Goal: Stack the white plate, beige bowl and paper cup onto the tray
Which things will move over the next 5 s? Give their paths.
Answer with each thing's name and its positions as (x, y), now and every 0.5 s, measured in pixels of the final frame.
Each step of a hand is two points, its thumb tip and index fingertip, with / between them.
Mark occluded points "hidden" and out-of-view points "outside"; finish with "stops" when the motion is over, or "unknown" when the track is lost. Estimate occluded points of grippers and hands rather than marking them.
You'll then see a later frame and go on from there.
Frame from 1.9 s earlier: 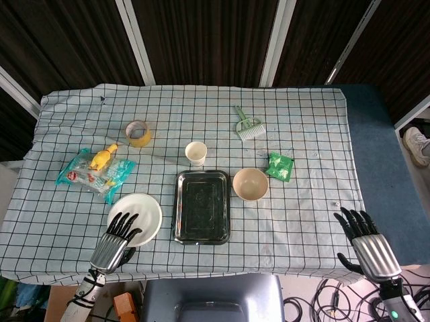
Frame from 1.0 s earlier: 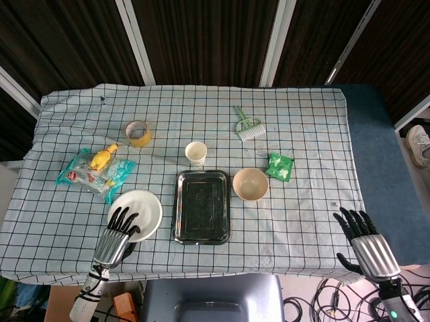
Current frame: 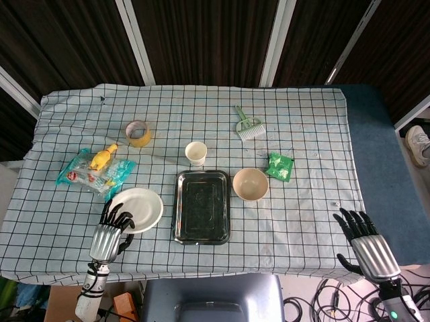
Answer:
white plate: (135, 211) (136, 206) (163, 207) (189, 204) (203, 207) (206, 209) (201, 209) (197, 211) (193, 213) stops
left hand: (132, 231)/(133, 227) (130, 227)/(131, 223) (154, 229)/(156, 224) (180, 225)/(182, 220) (193, 227)/(196, 222) (196, 229)/(200, 224) (189, 234)/(199, 206) (177, 235)/(186, 200) (172, 231)/(181, 199) (169, 229)/(178, 199) (157, 224)/(168, 199)
right hand: (338, 255)/(333, 215) (338, 255)/(334, 214) (344, 249)/(344, 208) (357, 240)/(364, 198) (365, 236)/(374, 194) (368, 234)/(378, 193) (368, 235)/(378, 193) (368, 237)/(376, 195) (368, 238)/(376, 197) (366, 240)/(374, 197) (363, 241)/(371, 199)

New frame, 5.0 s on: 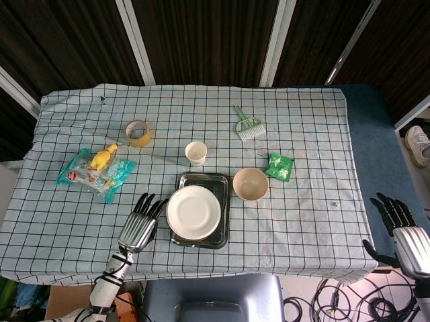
beige bowl: (251, 184) (251, 184) (251, 184) (251, 184) (251, 184) (251, 184) (251, 184) (251, 184) (247, 183) (220, 195) (202, 204)
left hand: (157, 224)/(168, 199) (160, 224)/(172, 199) (165, 224)/(178, 198) (154, 222)/(164, 195) (100, 231)/(99, 198) (69, 237)/(64, 202) (69, 236)/(64, 202) (69, 237)/(64, 203) stops
right hand: (363, 241)/(371, 199) (363, 240)/(370, 198) (363, 240)/(370, 198) (360, 241)/(367, 199) (327, 231)/(323, 193) (281, 209)/(271, 181) (260, 205)/(256, 193) (257, 201)/(255, 197) (254, 197)/(253, 190) (229, 209)/(227, 203) (212, 218)/(209, 213)

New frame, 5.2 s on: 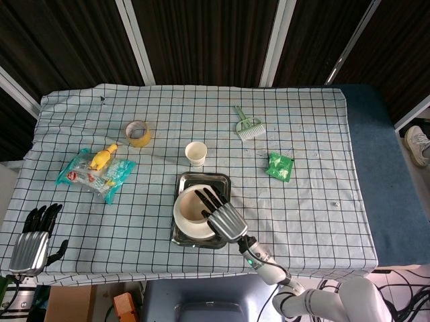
paper cup: (196, 154) (196, 154) (196, 154) (196, 154) (196, 154) (196, 154) (202, 156) (195, 155) (191, 182) (219, 198) (205, 206)
left hand: (67, 240)/(62, 205) (68, 241)/(64, 205) (67, 240)/(64, 204) (62, 236)/(56, 201) (51, 232)/(43, 197) (48, 230)/(37, 195) (48, 231)/(39, 196) (50, 233)/(42, 198) (54, 235)/(48, 199) (56, 235)/(51, 201) (57, 235)/(51, 201)
right hand: (208, 221)/(204, 216) (218, 220)/(207, 205) (236, 209)/(223, 184) (229, 185)/(218, 159) (212, 169)/(205, 147) (202, 166)/(196, 155) (203, 167)/(199, 159) (197, 166)/(193, 158) (197, 193)/(192, 184) (223, 207)/(218, 198) (208, 215)/(202, 206)

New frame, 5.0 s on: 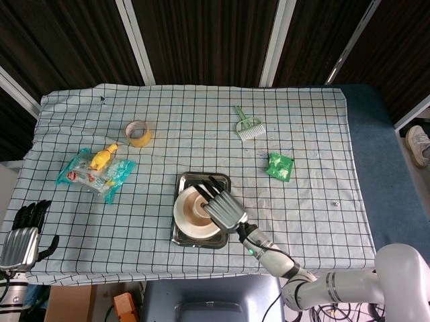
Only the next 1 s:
right hand: (208, 215)/(202, 206) (207, 216)/(201, 206) (211, 214)/(198, 196)

